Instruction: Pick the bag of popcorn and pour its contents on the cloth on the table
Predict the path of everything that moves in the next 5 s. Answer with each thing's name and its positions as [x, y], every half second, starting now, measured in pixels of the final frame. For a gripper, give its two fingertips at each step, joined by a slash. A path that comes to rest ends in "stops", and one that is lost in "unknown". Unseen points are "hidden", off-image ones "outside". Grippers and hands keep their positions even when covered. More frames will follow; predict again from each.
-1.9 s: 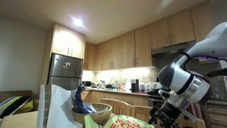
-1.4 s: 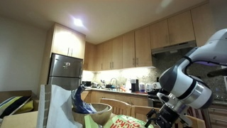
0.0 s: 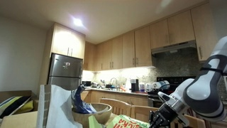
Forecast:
green popcorn bag: [124, 125] [136, 125] [153, 126] [171, 127] [184, 126] [191, 126] [188, 127] [193, 127] [196, 127] [194, 126] [192, 124]
gripper: outside [154, 121]/[154, 121] outside outside [194, 124]/[195, 124] [195, 119]/[196, 119] [199, 124]/[199, 124] outside outside outside [210, 127]/[211, 127]

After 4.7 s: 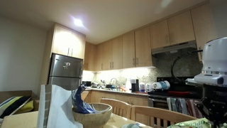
green popcorn bag: [194, 126] [191, 123] [193, 120] [196, 118] [199, 117] [198, 118] [188, 117] [170, 112] [151, 106] [148, 100] [150, 100]
gripper: outside [206, 122]/[206, 123] [201, 114]/[201, 114] [209, 105]/[209, 105] [208, 104]/[209, 104] [209, 108]/[209, 108] [193, 103]/[193, 103] [172, 94]/[172, 94] [160, 86]/[161, 86] [157, 82]/[157, 82] [159, 83]/[159, 83]

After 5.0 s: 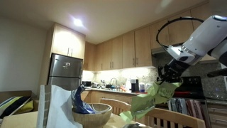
green popcorn bag: [150, 100] [150, 94] [149, 88] [149, 85] [148, 83] [144, 77] [143, 74] [142, 75] [143, 81] [145, 84] [149, 89]
gripper: [159, 83]/[159, 83] [159, 80]/[160, 80] [160, 73]/[160, 73] [161, 69]/[161, 69] [161, 69]/[161, 69] [156, 60]/[156, 60] [151, 57]/[151, 57] [151, 60]/[151, 59] [152, 64]/[153, 64] [152, 66]/[153, 66] [153, 75]/[154, 74]

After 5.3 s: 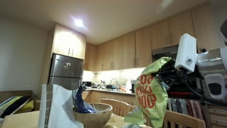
green popcorn bag: [151, 92] [152, 94] [154, 103] [154, 110] [155, 115] [155, 122] [156, 126] stops
gripper: [153, 76]/[153, 76] [153, 77]/[153, 77] [156, 87]/[156, 87] [160, 101]/[160, 101] [161, 112]/[164, 109] [154, 108]/[163, 109] [152, 108]/[162, 110] [153, 109]/[164, 113] [158, 114]/[171, 125] [153, 110]/[166, 119] [153, 110]/[167, 119]

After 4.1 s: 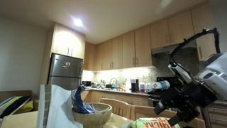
gripper: [157, 113]/[170, 124] [153, 110]/[166, 119] [154, 111]/[167, 120] [165, 126]/outside outside outside outside outside outside outside outside

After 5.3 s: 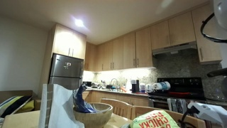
green popcorn bag: [154, 123] [153, 123] [153, 122] [152, 123] [152, 123] [146, 125] [141, 127] [138, 127] [137, 127] [129, 127] [89, 127]

